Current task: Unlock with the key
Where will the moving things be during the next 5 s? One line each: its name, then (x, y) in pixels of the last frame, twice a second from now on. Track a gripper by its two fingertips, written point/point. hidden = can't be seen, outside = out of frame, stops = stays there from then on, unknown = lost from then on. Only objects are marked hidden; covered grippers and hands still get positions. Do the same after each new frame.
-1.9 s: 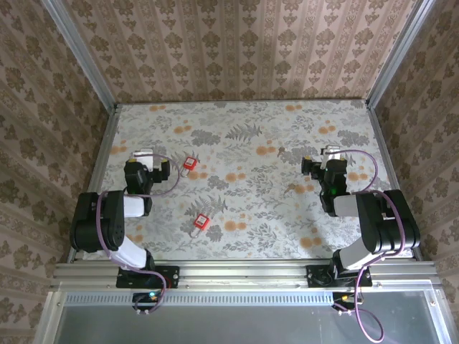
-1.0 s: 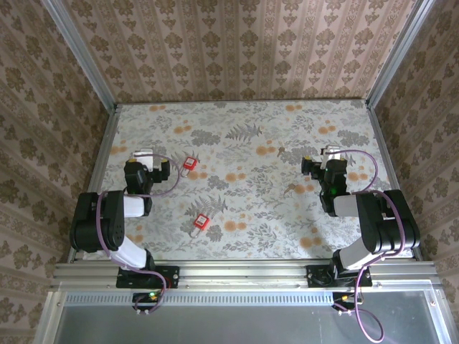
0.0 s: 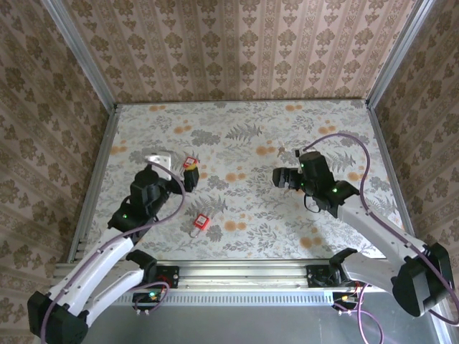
small metal key: (288, 190) hidden hidden (288, 190) (288, 190) (289, 189) hidden (281, 177) (267, 184) (263, 186) (261, 187)
robot's left gripper: (166, 162)/(193, 166) (188, 187)/(213, 198) (203, 191)/(226, 207) (204, 192)/(227, 209) (203, 195)/(226, 210) (204, 195)/(227, 210) (217, 194)/(239, 209) (235, 189)/(255, 199) (244, 185)/(257, 185) (249, 187)/(257, 186) (251, 186)/(256, 185)
robot's right gripper: (278, 172)/(303, 172) (287, 188)/(310, 191) (296, 187)/(310, 188) (291, 180)/(303, 181) (291, 182)/(299, 183) (294, 184)/(296, 184) (294, 188)/(295, 188) (288, 174)/(288, 174) (269, 184)/(269, 184) (267, 186)/(267, 186) (266, 187)/(266, 187)

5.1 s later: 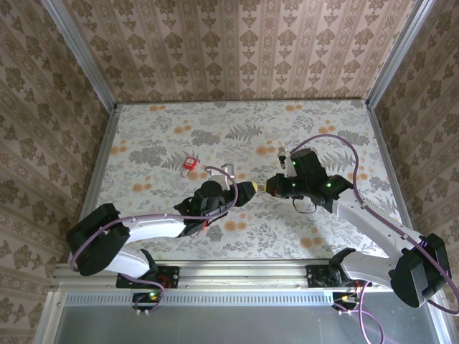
small metal key: (261, 188) (259, 189) (248, 183) (247, 186) (249, 184) (251, 182) (252, 181) (255, 180) (261, 180) (269, 186) (270, 189)
robot's left gripper: (252, 186)/(256, 185) (255, 185)/(255, 185) (245, 177)/(245, 177) (243, 182)/(243, 182) (246, 178)/(246, 178) (247, 177)/(247, 177) (248, 175)/(248, 176) (248, 174)/(249, 175) (223, 172)/(238, 179) (199, 195)/(221, 203) (193, 216)/(211, 225)
robot's right gripper: (266, 187)/(266, 187) (261, 182)/(270, 184) (256, 185)/(267, 183) (250, 193)/(259, 189) (250, 185)/(254, 184) (252, 182)/(254, 181) (252, 181)/(254, 180) (254, 180)/(254, 180) (259, 179)/(259, 179) (273, 186)/(273, 186) (274, 189)/(275, 189)

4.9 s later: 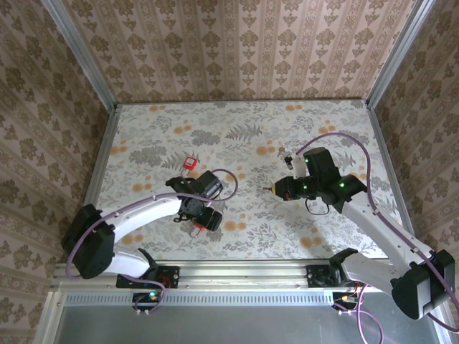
small metal key: (270, 189) (270, 190) (269, 188) (268, 188) (265, 190) (254, 197) (248, 201) (243, 200) (241, 200) (238, 202) (236, 203)
robot's left gripper: (193, 215)/(213, 224) (192, 219)/(208, 228) (196, 222)/(205, 226) (217, 205)/(223, 212) (227, 195)/(229, 205) (226, 197)/(227, 207) (224, 195)/(226, 205) (226, 197)/(227, 207) (226, 197)/(228, 207) (223, 202)/(225, 211) (221, 206)/(223, 216)
robot's right gripper: (274, 189)/(274, 189) (275, 189)/(275, 189) (274, 188)/(274, 188) (274, 189)/(274, 189) (270, 189)/(271, 189) (257, 197)/(257, 197) (251, 201)/(251, 201) (247, 201)/(247, 201) (244, 199)/(244, 199) (240, 204)/(241, 204) (238, 208)/(238, 208)

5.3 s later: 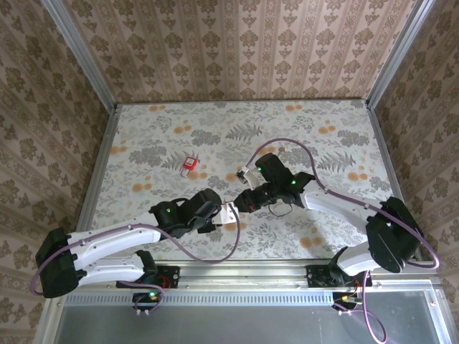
robot's left gripper: (218, 206)/(220, 215) (219, 204)/(221, 214) (219, 201)/(221, 210) (223, 199)/(225, 209) (232, 199)/(234, 209) (227, 199)/(229, 208) (227, 205)/(228, 215) (228, 207)/(230, 217) (228, 207)/(230, 217) (228, 209)/(229, 219) (228, 204)/(229, 214)
robot's right gripper: (233, 208)/(233, 208) (229, 209)/(229, 209) (230, 204)/(230, 204) (232, 198)/(235, 203) (261, 176)/(272, 187) (255, 206)/(265, 192) (247, 219)/(250, 197) (240, 219)/(241, 200) (238, 214)/(238, 205) (238, 211)/(238, 209) (237, 215)/(240, 200)

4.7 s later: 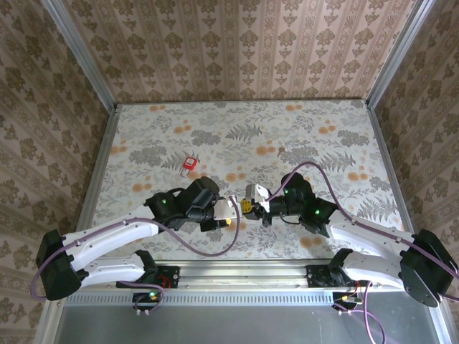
robot's left gripper: (227, 208)/(228, 219) (228, 203)/(230, 214) (229, 208)/(230, 219) (230, 211)/(231, 221) (231, 212)/(231, 222) (230, 213)/(231, 223) (230, 214)/(231, 224) (232, 214)/(232, 224) (233, 214)/(233, 224) (233, 206)/(235, 223) (214, 182)/(228, 210)
robot's right gripper: (237, 210)/(237, 209) (244, 209)/(251, 192) (249, 222)/(255, 201) (238, 225)/(239, 200) (237, 229)/(236, 206) (236, 225)/(236, 210) (236, 228)/(235, 208) (236, 226)/(235, 205) (237, 221)/(236, 214) (238, 220)/(237, 212) (241, 208)/(243, 202)

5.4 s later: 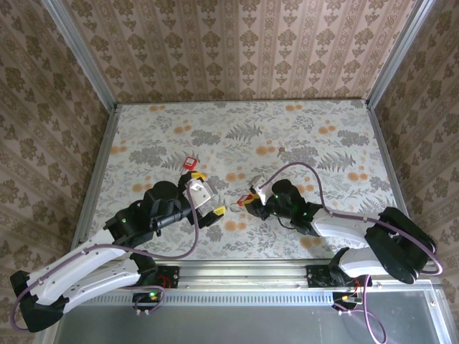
red padlock: (242, 201) (257, 193) (258, 192) (257, 195) (257, 198) (256, 199) (250, 197) stops
small metal key: hidden hidden hidden hidden hidden (263, 210) (257, 208) (249, 210) stops
robot's left gripper: (205, 179)/(222, 206) (203, 179)/(221, 205) (204, 180)/(221, 206) (203, 180)/(220, 206) (203, 180)/(220, 206) (202, 182)/(221, 206) (197, 184)/(217, 208) (196, 184)/(216, 207) (197, 185)/(217, 209) (194, 185)/(215, 207) (190, 181)/(214, 198)
robot's right gripper: (245, 201)/(249, 197) (258, 193)/(263, 190) (260, 194)/(265, 192) (255, 198)/(267, 193) (258, 193)/(276, 187) (272, 193)/(285, 194) (260, 197)/(265, 199) (250, 201)/(256, 203) (249, 196)/(264, 199) (254, 179)/(277, 181) (284, 168)/(306, 170)

